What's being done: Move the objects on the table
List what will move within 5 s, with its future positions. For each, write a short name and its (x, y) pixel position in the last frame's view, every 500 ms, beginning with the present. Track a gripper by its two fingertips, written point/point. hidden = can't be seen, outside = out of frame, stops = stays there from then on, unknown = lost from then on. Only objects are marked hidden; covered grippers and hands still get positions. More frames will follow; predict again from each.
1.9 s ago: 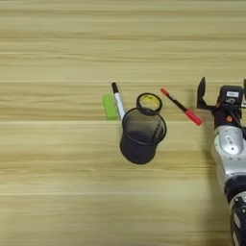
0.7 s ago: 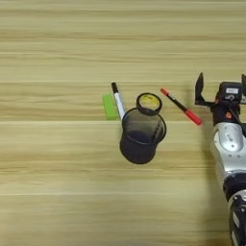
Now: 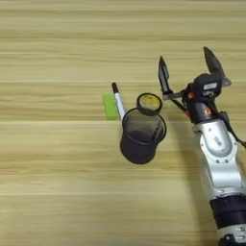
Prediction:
black mesh pen holder: (143, 135) (143, 135) (143, 135) (143, 135) (143, 135) (144, 135) (145, 135) (151, 132) (161, 130) (175, 129) (191, 129)
black two-finger gripper: (161, 56)/(204, 47) (125, 70)/(162, 55) (84, 96)/(118, 69) (72, 111)/(102, 82) (61, 123)/(88, 93) (59, 129)/(85, 101) (59, 133)/(85, 107) (68, 125)/(95, 104) (82, 115)/(111, 99) (99, 107)/(129, 96) (117, 101)/(148, 94)

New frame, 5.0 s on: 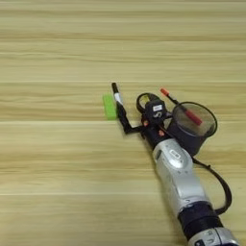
black mesh pen holder: (191, 129) (205, 128) (212, 127) (213, 127) (214, 127) (214, 126) (214, 126) (214, 126) (212, 125) (210, 123) (212, 118)
red and black marker: (182, 107) (187, 104) (189, 102) stops
black two-finger gripper: (117, 101)/(148, 94) (133, 99)/(165, 93) (141, 93)/(175, 86) (146, 85)/(182, 77) (150, 76)/(188, 67) (162, 80)/(201, 71) (179, 91)/(218, 83) (195, 103)/(235, 95) (196, 104)/(235, 97) (193, 103)/(231, 96) (197, 100)/(238, 94)

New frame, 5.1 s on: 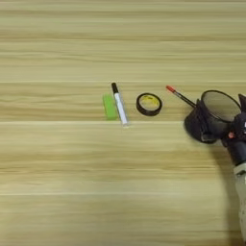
black mesh pen holder: (213, 116) (216, 116) (213, 117) (213, 117) (213, 117) (213, 117) (221, 115) (228, 114) (235, 112) (237, 112) (238, 112)
black two-finger gripper: (198, 99)/(239, 94) (203, 95)/(244, 92) (203, 88)/(244, 85) (203, 83)/(244, 81) (160, 102)/(196, 81) (143, 123)/(172, 102) (157, 120)/(188, 106) (171, 118)/(204, 109) (185, 116)/(221, 113) (187, 113)/(223, 111) (189, 111)/(225, 108)

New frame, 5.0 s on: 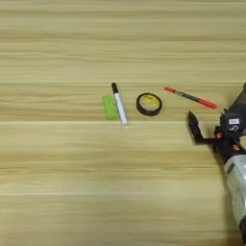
red and black marker: (191, 98) (190, 98) (190, 98) (190, 98) (190, 98) (189, 99) (189, 96) (189, 93) stops
black two-finger gripper: (189, 111)/(225, 108) (187, 107)/(222, 106) (185, 103)/(219, 103) (182, 98)/(216, 101) (173, 98)/(208, 100) (165, 98)/(199, 98) (163, 94)/(197, 95) (162, 90)/(194, 92) (157, 88)/(185, 87) (138, 101)/(167, 94) (137, 101)/(164, 94)

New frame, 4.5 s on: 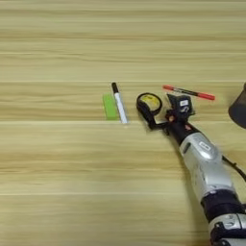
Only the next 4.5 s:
black tape roll with yellow core: (149, 104) (149, 104) (149, 104) (148, 104) (165, 107) (187, 111) (190, 112) stops
black two-finger gripper: (138, 101)/(167, 94) (137, 101)/(164, 94) (136, 101)/(161, 94) (135, 100)/(158, 94) (152, 102)/(175, 98) (173, 105)/(199, 103) (174, 105)/(202, 103) (162, 98)/(195, 94) (138, 96)/(171, 85) (120, 107)/(150, 93)

